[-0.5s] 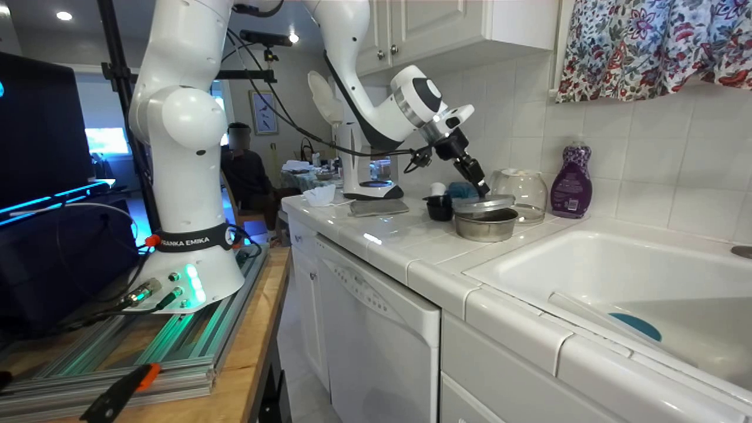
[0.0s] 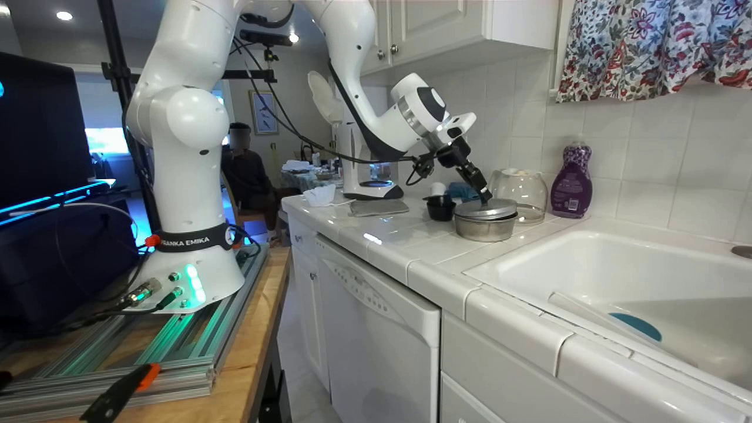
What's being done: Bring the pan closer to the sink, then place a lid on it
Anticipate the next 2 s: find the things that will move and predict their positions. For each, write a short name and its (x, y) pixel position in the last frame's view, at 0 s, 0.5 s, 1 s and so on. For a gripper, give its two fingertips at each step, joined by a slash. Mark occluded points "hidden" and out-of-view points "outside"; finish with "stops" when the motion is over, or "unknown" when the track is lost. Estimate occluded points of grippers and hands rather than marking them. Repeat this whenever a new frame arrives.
gripper: (488, 198)/(485, 196) (488, 201)/(485, 199) (485, 204)/(482, 200) (488, 202)/(482, 194) (458, 191)/(452, 188)

